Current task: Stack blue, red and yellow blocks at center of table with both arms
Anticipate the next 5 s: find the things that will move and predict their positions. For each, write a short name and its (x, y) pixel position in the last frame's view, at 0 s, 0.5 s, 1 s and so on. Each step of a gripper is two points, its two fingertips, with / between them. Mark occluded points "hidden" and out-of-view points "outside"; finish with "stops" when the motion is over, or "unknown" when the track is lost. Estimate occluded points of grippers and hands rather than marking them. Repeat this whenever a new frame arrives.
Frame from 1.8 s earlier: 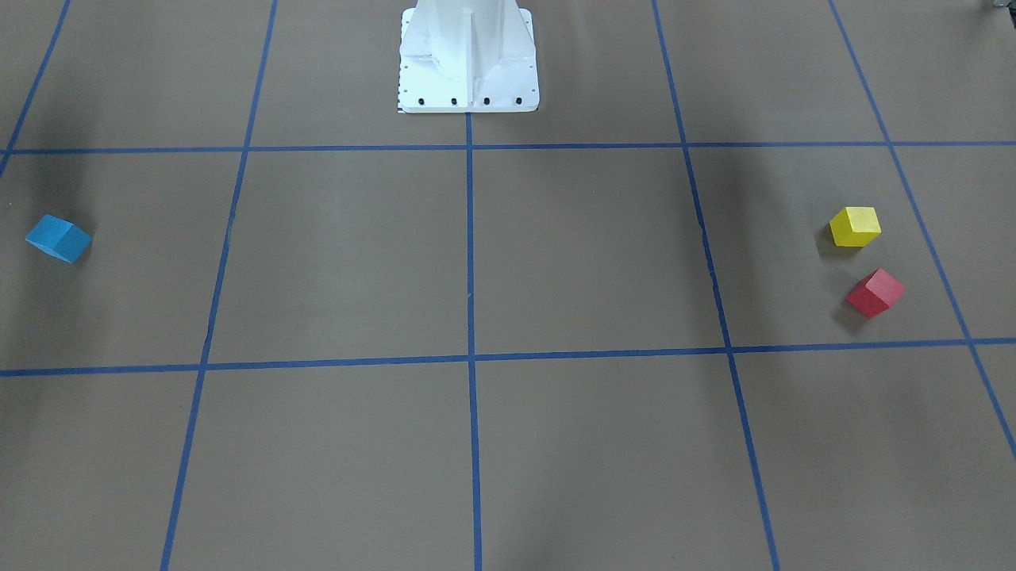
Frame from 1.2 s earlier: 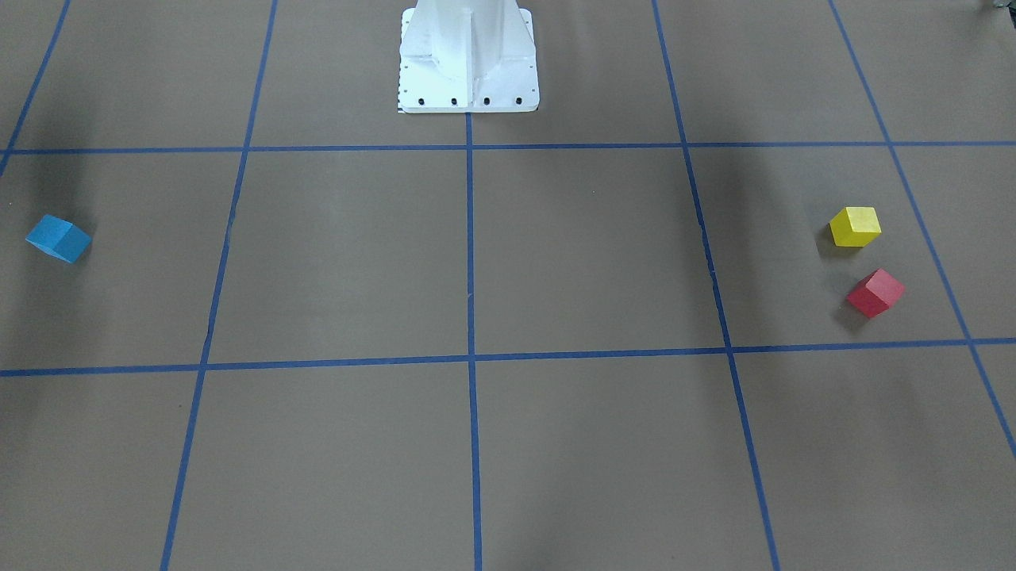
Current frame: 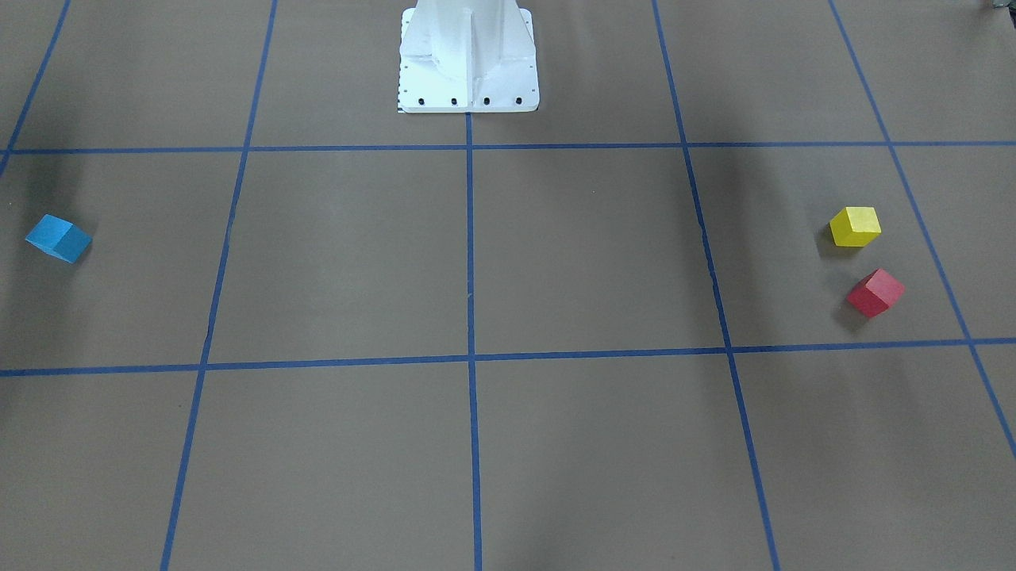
blue block: (59, 238) (59, 238) (59, 238) (59, 238) (59, 238) (59, 239) (59, 240) (66, 242) (106, 258) (202, 286) (314, 292)
robot's right gripper: outside outside outside (12, 220)/outside (42, 217)/outside (66, 234)/(15, 226) (73, 242)/(24, 232) (82, 247)/(43, 237) (107, 259)/(78, 252) (230, 290)/(197, 284) (376, 285)/(342, 285)

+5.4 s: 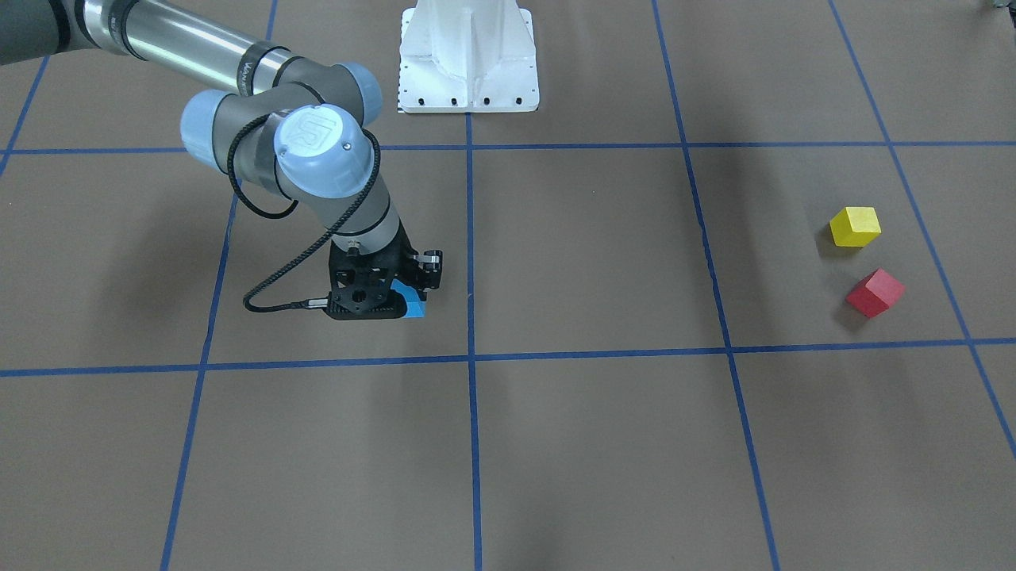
blue block: (408, 297) (426, 295) (443, 293) (460, 292) (466, 294) (472, 295) stops
robot's left gripper: outside outside outside outside outside outside outside outside outside/(1002, 219) (975, 258)/(921, 262) (931, 275)/(886, 292)
robot's right gripper: (435, 297)/(400, 299) (469, 288)/(436, 289) (474, 287)/(441, 286) (477, 290)/(445, 289) (483, 296)/(450, 295) (487, 299)/(454, 298) (489, 298)/(457, 298) (493, 299)/(452, 298) (501, 294)/(444, 294) (412, 276)/(355, 276) (362, 273)/(306, 270)

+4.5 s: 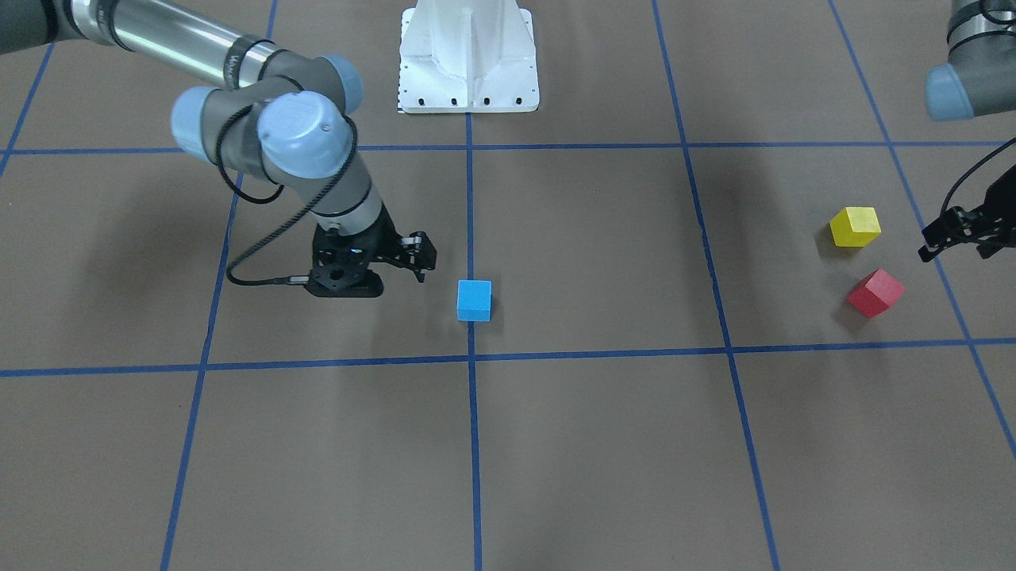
red block: (875, 292) (875, 292) (875, 292) (874, 292) (849, 296) (824, 300) (757, 298) (599, 282) (499, 276) (480, 283) (472, 286)
robot's left gripper: (979, 256)/(924, 260) (935, 274)/(890, 291) (894, 278)/(853, 300) (896, 274)/(854, 296) (892, 279)/(855, 299) (864, 284)/(840, 295) (750, 280)/(720, 287) (582, 258)/(547, 256) (492, 275)/(457, 271) stops
robot's right gripper: (418, 277)/(361, 277) (364, 273)/(308, 270) (343, 276)/(287, 272) (339, 278)/(283, 273) (328, 280)/(272, 274) (322, 282)/(266, 275) (277, 276)/(220, 269) (198, 274)/(136, 269) (154, 267)/(92, 265) (143, 265)/(82, 263) (142, 264)/(80, 262)

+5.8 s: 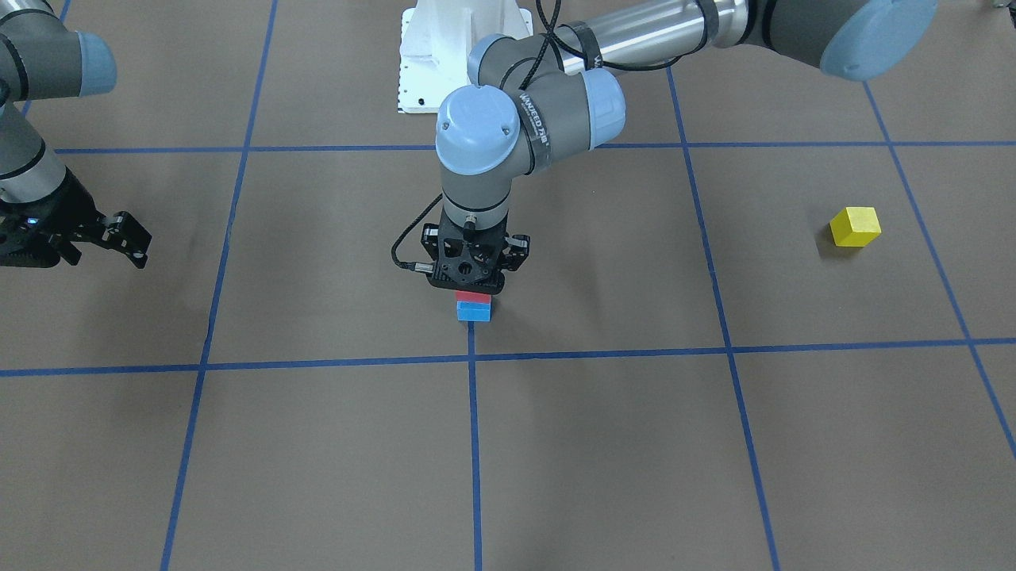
robot's left gripper: (491, 278)/(458, 273) (492, 279)/(458, 275) (492, 282)/(458, 277) (491, 283)/(458, 278) (490, 284)/(457, 279) (491, 284)/(458, 280) (491, 284)/(458, 280) (492, 284)/(459, 280) (497, 285)/(455, 279) (504, 279)/(445, 271) (589, 250)/(527, 243)

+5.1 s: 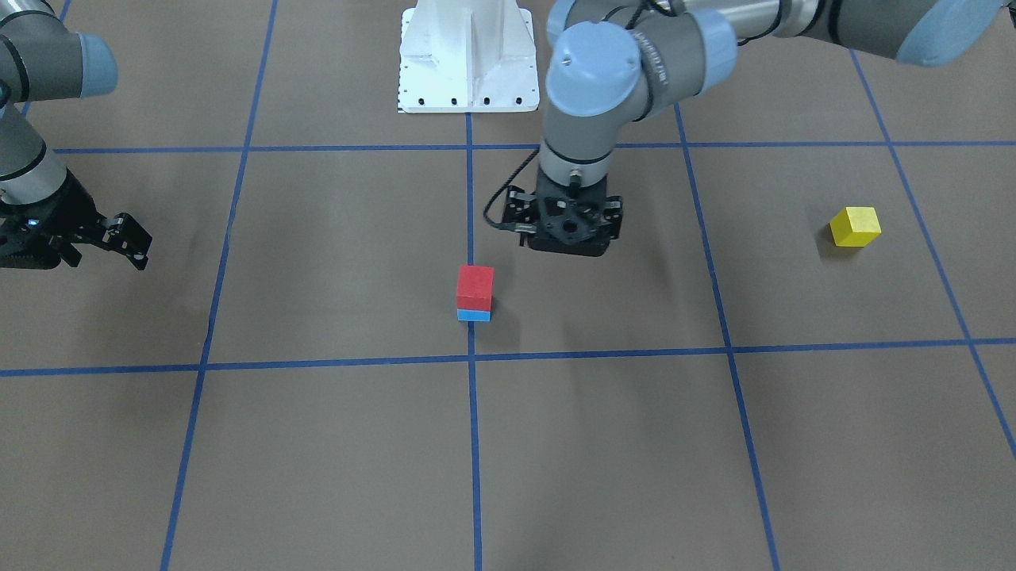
yellow block: (854, 225) (854, 225) (854, 225) (854, 225) (854, 225) (854, 225) (855, 226) (855, 226) (852, 227) (805, 230) (688, 237)
robot's left gripper: (632, 241)/(571, 233) (805, 236)/(744, 226) (900, 249)/(844, 237) (910, 237)/(856, 228) (902, 235)/(850, 231) (897, 235)/(845, 231) (882, 233)/(832, 228) (876, 230)/(829, 226) (868, 231)/(835, 228) (823, 235)/(791, 233) (640, 235)/(605, 234)

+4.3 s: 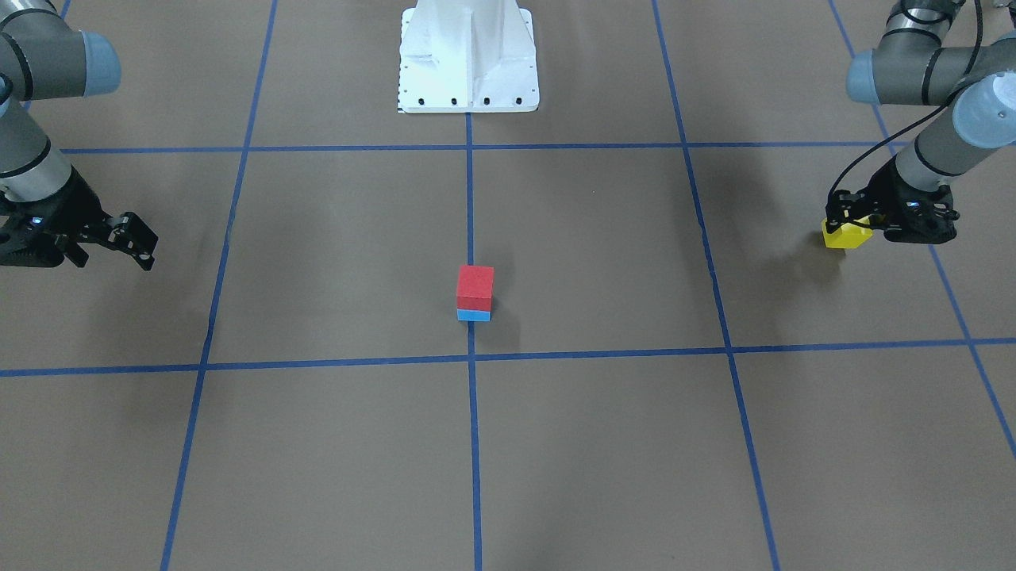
yellow block: (846, 228) (720, 233) (630, 247) (543, 262) (475, 274) stops
robot's left gripper: (847, 232)/(816, 231) (710, 235)/(675, 233) (541, 252)/(504, 251) (491, 279)/(454, 278) stops
robot's right gripper: (150, 267)/(89, 264) (150, 268)/(89, 265) (144, 267)/(83, 266) (130, 268)/(68, 266) stops

